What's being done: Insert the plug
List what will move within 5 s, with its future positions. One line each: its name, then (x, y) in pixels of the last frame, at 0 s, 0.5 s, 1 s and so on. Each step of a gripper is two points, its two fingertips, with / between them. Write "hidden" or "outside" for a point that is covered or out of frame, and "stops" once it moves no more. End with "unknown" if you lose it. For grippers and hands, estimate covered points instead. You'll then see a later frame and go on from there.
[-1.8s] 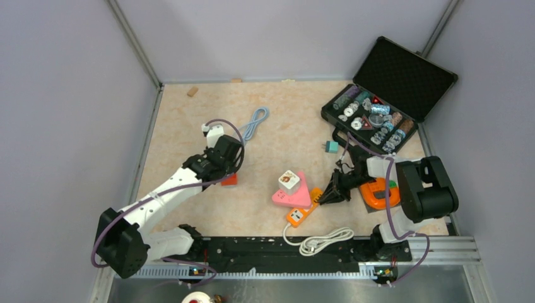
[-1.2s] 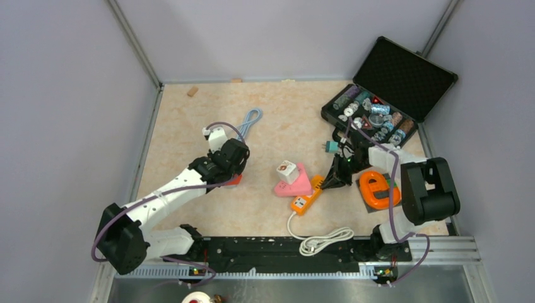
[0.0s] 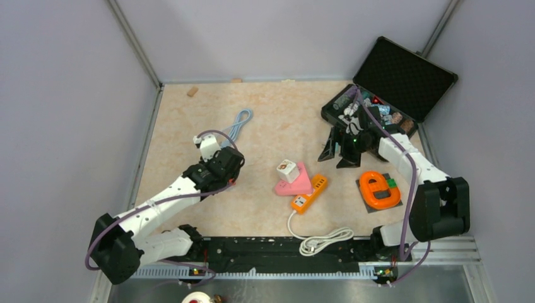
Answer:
teal plug: (332, 146) (332, 146) (331, 146) (328, 147) (323, 149) (310, 138) (274, 109) (266, 107) (262, 106) (262, 106) (265, 111)
robot's left gripper: (219, 174)/(225, 171) (220, 172)/(227, 170) (206, 172)/(232, 166) (215, 150)/(242, 145) (234, 150)/(258, 148) (237, 150)/(261, 148) (243, 147)/(266, 144) (242, 138)/(265, 133) (253, 109)/(274, 104) (255, 101)/(273, 99) (261, 105)/(270, 104)
robot's right gripper: (320, 160)/(336, 166) (326, 151)/(345, 155) (328, 145)/(342, 146) (328, 145)/(329, 145) (316, 150)/(332, 147) (316, 152)/(326, 150) (322, 149)/(323, 149) (315, 140)/(324, 139) (316, 138)/(332, 138) (315, 143)/(332, 144) (314, 141)/(330, 143)

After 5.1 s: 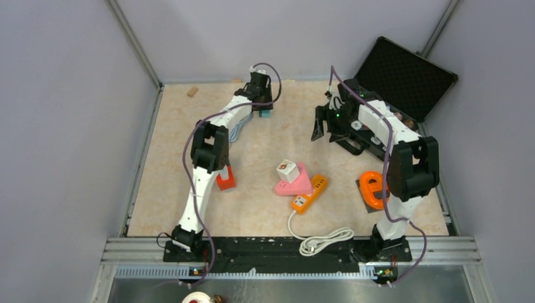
teal plug: (265, 112) (273, 132) (281, 134) (286, 128) (288, 125) (292, 121) (295, 124) (298, 126) (300, 129) (300, 130) (297, 133)
robot's left gripper: (261, 108)/(270, 107) (268, 139)/(276, 135) (279, 129)/(287, 123) (280, 126)/(288, 120) (278, 128)/(289, 121) (265, 123)/(282, 114) (284, 125)/(293, 126) (298, 133)/(298, 134) (296, 135)/(298, 137) stops
robot's right gripper: (313, 139)/(329, 141) (304, 136)/(319, 140) (285, 134)/(296, 144) (283, 130)/(289, 138) (284, 134)/(287, 137) (293, 124)/(296, 125) (297, 136)/(299, 135) (297, 134)/(298, 132) (298, 137)/(303, 132) stops

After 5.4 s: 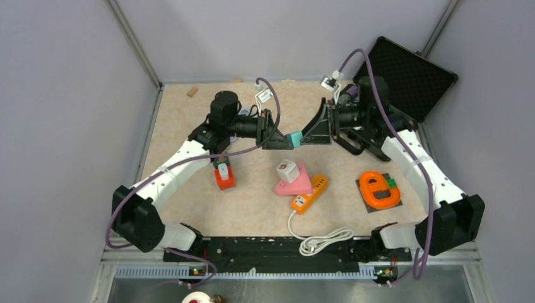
teal plug: (295, 139) (298, 147) (298, 148) (312, 153) (313, 164) (309, 173) (306, 177) stops
robot's left gripper: (292, 144)/(293, 146) (294, 150)/(295, 151) (286, 149)/(295, 154) (269, 157)/(285, 158) (270, 168)/(284, 163) (276, 168)/(285, 164) (279, 167)/(285, 165) stops
robot's right gripper: (299, 141)/(300, 134) (297, 143)/(298, 138) (295, 146)/(296, 145) (319, 148)/(322, 147) (316, 162)/(319, 161) (307, 176)/(310, 174) stops

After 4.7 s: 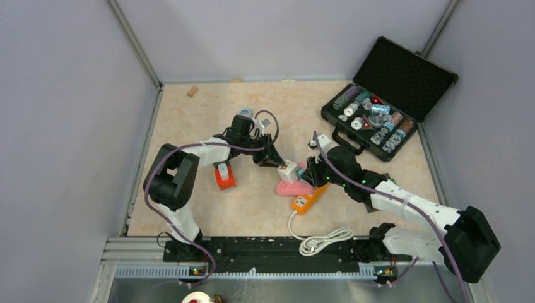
teal plug: (303, 175) (303, 176) (302, 175) (301, 174) (300, 173) (299, 172) (298, 170) (303, 175) (309, 180) stops
white cube adapter: (288, 171) (289, 172) (289, 171) (288, 171) (288, 170) (288, 169) (288, 168) (294, 171) (300, 173) stops
robot's left gripper: (281, 166)/(285, 164) (282, 165)/(285, 164) (282, 164)/(284, 163) (282, 163)/(284, 162) (284, 163)/(285, 162) (285, 160)/(286, 160) (286, 158)/(286, 158) (286, 160)/(288, 159) (286, 151)/(302, 147) (214, 122)/(231, 112) (180, 158)/(202, 151)
robot's right gripper: (303, 174)/(307, 172) (304, 176)/(308, 174) (303, 175)/(307, 173) (303, 175)/(307, 172) (303, 176)/(307, 173) (301, 174)/(305, 171) (298, 171)/(302, 168) (300, 171)/(303, 168) (295, 166)/(317, 152) (319, 140)/(344, 136) (352, 151)/(376, 154)

